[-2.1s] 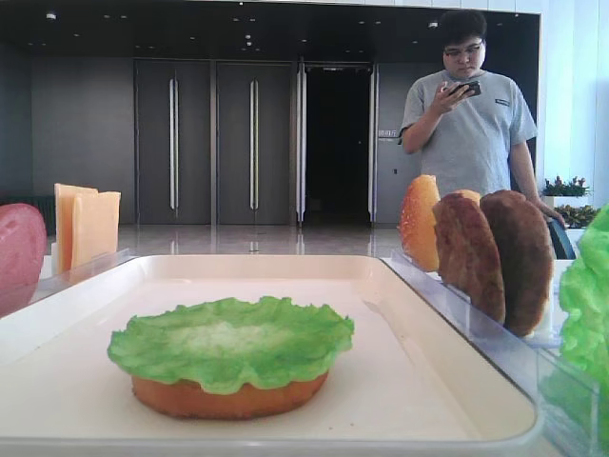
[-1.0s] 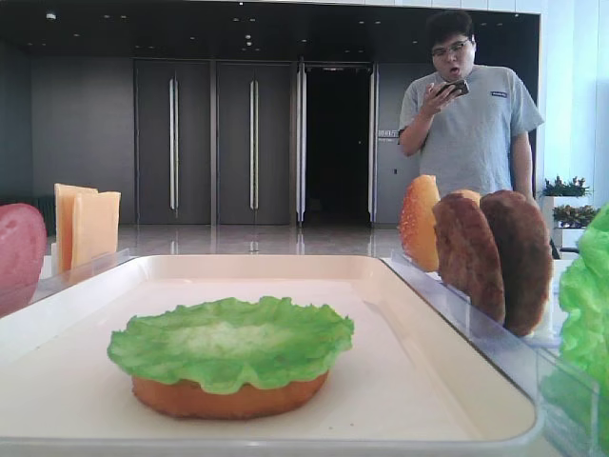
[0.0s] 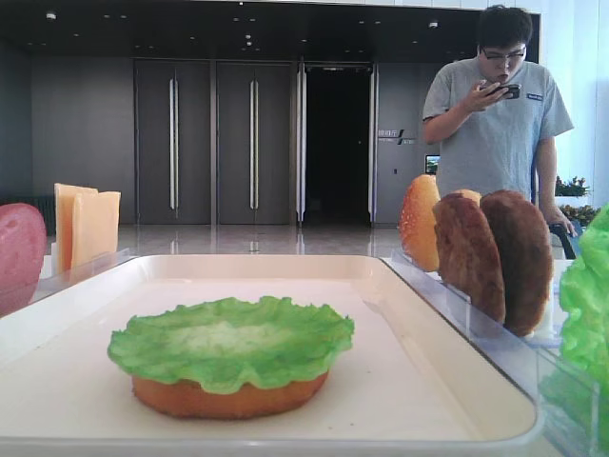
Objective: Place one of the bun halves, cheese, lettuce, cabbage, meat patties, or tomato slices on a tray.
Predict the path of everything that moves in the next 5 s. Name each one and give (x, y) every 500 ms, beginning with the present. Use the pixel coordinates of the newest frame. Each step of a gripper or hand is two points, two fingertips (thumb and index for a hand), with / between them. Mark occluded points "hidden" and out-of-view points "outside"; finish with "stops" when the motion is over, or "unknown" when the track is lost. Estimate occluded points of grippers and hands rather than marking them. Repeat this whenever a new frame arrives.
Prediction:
human hand on the left: (483, 82)/(499, 84) (552, 71)/(565, 79) (561, 61)/(578, 66) (551, 53)/(567, 57) (541, 55)/(557, 56) (532, 57)/(548, 55) (525, 56)/(539, 53) (520, 57)/(535, 52) (523, 60)/(537, 53) (545, 64)/(560, 61) (563, 73)/(580, 75)
human hand on the right: (558, 228)/(574, 234) (582, 227)/(596, 232) outside (588, 217)/(598, 226) outside outside outside outside (569, 220)/(587, 227) (581, 213)/(592, 222) (588, 168)/(597, 173)
robot's left gripper: outside outside outside outside outside/(22, 120) outside/(51, 154) outside/(44, 191) outside/(46, 202) outside/(49, 203) outside/(47, 237) outside/(42, 240)

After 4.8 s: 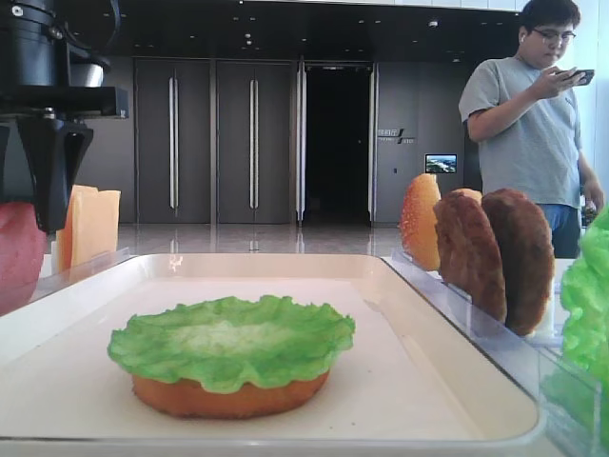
red tomato slice: (13, 261) (13, 259) (9, 223) (5, 182) (0, 133) hidden (4, 118) (158, 98) (239, 117) (255, 142) (246, 165)
human hand on the left: (559, 70)/(576, 70) (571, 81)/(587, 85) (570, 83)/(587, 88) (571, 87)/(587, 94) (576, 95)/(589, 104) (576, 94)/(589, 103) (568, 94)/(580, 103) (540, 89)/(554, 98) (510, 86)/(524, 91) (496, 78)/(513, 81) (498, 73)/(517, 75)
human hand on the right: (587, 204)/(596, 214) (590, 96)/(600, 90) (588, 95)/(598, 90) (587, 95)/(596, 89) (587, 96)/(594, 89) (586, 95)/(592, 88) (579, 94)/(602, 84) (554, 90)/(578, 78) (512, 73)/(528, 65) (484, 63)/(495, 56) (476, 60)/(485, 52)
robot's left gripper: outside/(47, 240) outside/(12, 242) outside outside outside outside outside (146, 65)/(155, 56) (225, 94)/(234, 84) (240, 154)/(249, 145) (196, 151)/(202, 139)

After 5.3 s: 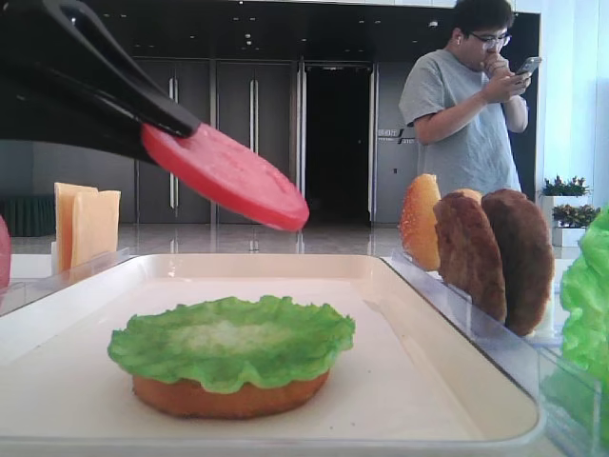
red tomato slice: (226, 175) (226, 237) (235, 259) (240, 294) (241, 293) (236, 299) (232, 303) (229, 313) (225, 326) stops
human hand on the left: (510, 73)/(530, 74) (548, 71)/(566, 74) (569, 68)/(586, 71) (580, 66)/(595, 68) (593, 64)/(605, 66) (598, 62)/(607, 65) (600, 63)/(607, 63) (602, 61)/(607, 64) (604, 57)/(607, 65) (601, 68)/(607, 74) (597, 78)/(607, 82)
human hand on the right: (486, 61)/(495, 53) (523, 65)/(531, 58) (553, 129)/(565, 127) (575, 217)/(589, 222) (578, 216)/(587, 223) outside outside outside outside outside outside
robot's left gripper: (193, 158)/(199, 145) (192, 236)/(199, 224) (198, 261)/(205, 250) (219, 270)/(226, 259) (218, 271)/(225, 259) (194, 301)/(242, 221) (182, 293)/(234, 213) (157, 276)/(214, 197) (125, 222)/(181, 158) outside/(12, 67) outside

